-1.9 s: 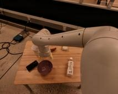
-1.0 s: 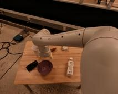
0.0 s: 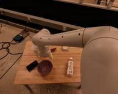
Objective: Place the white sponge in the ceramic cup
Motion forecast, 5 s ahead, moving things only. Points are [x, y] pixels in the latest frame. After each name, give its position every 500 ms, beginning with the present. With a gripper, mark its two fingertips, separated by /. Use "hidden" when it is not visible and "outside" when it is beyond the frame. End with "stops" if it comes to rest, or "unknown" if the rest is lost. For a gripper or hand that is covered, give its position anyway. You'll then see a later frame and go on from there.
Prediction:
robot's right gripper: [41, 62]/[53, 61] [41, 62]/[53, 61] [41, 62]/[53, 61] [42, 61]/[54, 60] [49, 56]/[60, 56] [56, 52]/[65, 51] [58, 48]/[67, 48] [59, 47]/[68, 46] [61, 46]/[69, 46] [61, 46]/[69, 46] [62, 47]/[69, 47]

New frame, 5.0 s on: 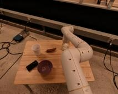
white sponge: [65, 47] [65, 47] [64, 46] [63, 45] [60, 44] [54, 44] [49, 44] [44, 43] [41, 44] [37, 45] [36, 46]
robot's right gripper: [62, 47]/[69, 47] [62, 48]/[68, 48] [64, 48]/[65, 48] [63, 46]/[64, 46] [59, 45]/[60, 44] [53, 44]/[53, 44] [47, 45]/[47, 44] [43, 43]/[43, 43] [39, 44]/[40, 44] [35, 46]/[35, 46] [33, 45]/[34, 45]

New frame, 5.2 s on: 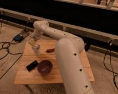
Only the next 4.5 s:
white sponge: [35, 45] [36, 46] [36, 46] [36, 47] [36, 47] [36, 47] [36, 48] [36, 48] stops
robot's right gripper: [33, 45]/[34, 44] [33, 45]/[34, 45] [33, 47]/[35, 44] [32, 49]/[38, 43] [32, 50]/[38, 43] [32, 50]/[38, 44] [32, 49]/[39, 43] [34, 49]/[40, 42] [35, 49]/[41, 43] [34, 51]/[41, 43]

